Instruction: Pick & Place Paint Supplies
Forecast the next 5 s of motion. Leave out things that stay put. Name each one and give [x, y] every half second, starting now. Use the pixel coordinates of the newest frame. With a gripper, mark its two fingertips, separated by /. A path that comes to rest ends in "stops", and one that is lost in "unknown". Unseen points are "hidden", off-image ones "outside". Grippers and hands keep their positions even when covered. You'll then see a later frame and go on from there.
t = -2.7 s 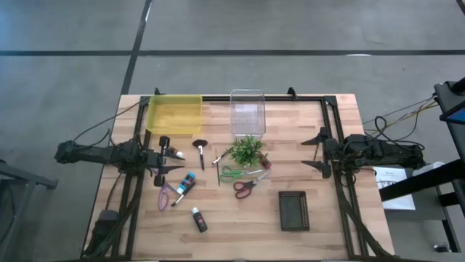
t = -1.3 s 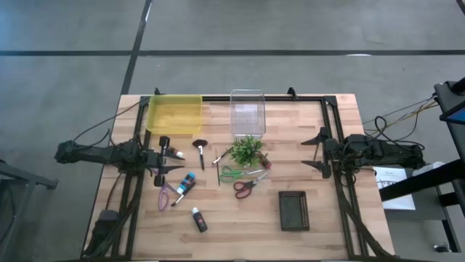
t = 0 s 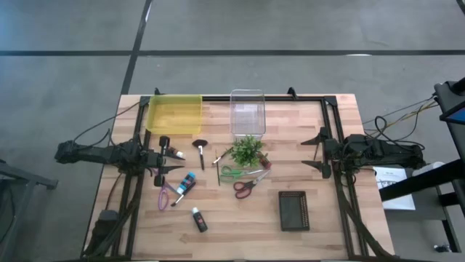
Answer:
robot's left gripper: [185, 161]/[184, 167] [185, 161]/[184, 167] [185, 161]/[184, 167] [185, 161]/[184, 167] [185, 161]/[184, 167] [185, 161]/[184, 167] [185, 162]/[184, 168] [185, 162]/[184, 167] [182, 156]/[183, 162] [134, 140]/[130, 148] [131, 135]/[127, 143]
robot's right gripper: [301, 161]/[300, 144] [301, 161]/[300, 144] [301, 161]/[300, 144] [301, 161]/[300, 144] [301, 161]/[300, 144] [301, 161]/[300, 144] [301, 161]/[300, 143] [302, 156]/[304, 137] [347, 121]/[351, 103] [381, 86]/[358, 87] [390, 94]/[373, 84]

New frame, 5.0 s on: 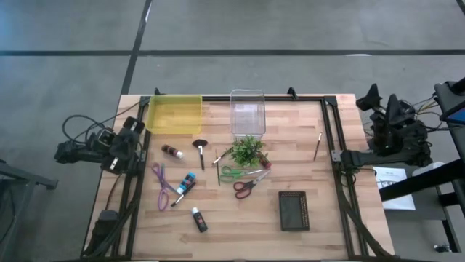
robot's left gripper: [131, 135]/[127, 143] [147, 103]/[148, 109] [167, 115]/[170, 120] [172, 119]/[174, 124] [173, 117]/[176, 122] [180, 120]/[182, 125] [179, 141]/[184, 141] [198, 150]/[203, 148] [196, 140]/[206, 137] [194, 144]/[205, 139] [193, 145]/[203, 140]
robot's right gripper: [390, 94]/[373, 84] [384, 78]/[377, 64] [358, 63]/[361, 46] [354, 68]/[358, 44] [335, 64]/[347, 45] [320, 86]/[327, 66] [332, 79]/[336, 63] [334, 79]/[337, 63] [340, 78]/[341, 61] [346, 74]/[347, 57] [346, 76]/[346, 59]

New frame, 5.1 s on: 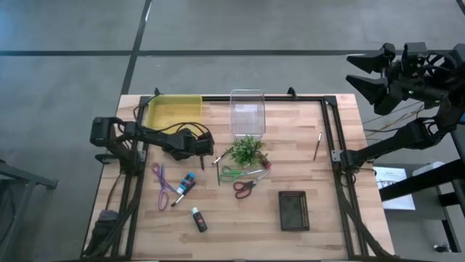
black fan paintbrush: [201, 154] [204, 154] [208, 155] [214, 143] [229, 127] [237, 122] [243, 120] stops
robot's left gripper: [193, 145]/[202, 141] [198, 146]/[199, 146] [206, 148]/[206, 148] [215, 133]/[215, 133] [226, 113]/[227, 113] [247, 100]/[247, 100] [244, 105]/[244, 105] [244, 107]/[246, 107] [245, 98]/[252, 100] [230, 112]/[234, 121] [207, 152]/[211, 161]

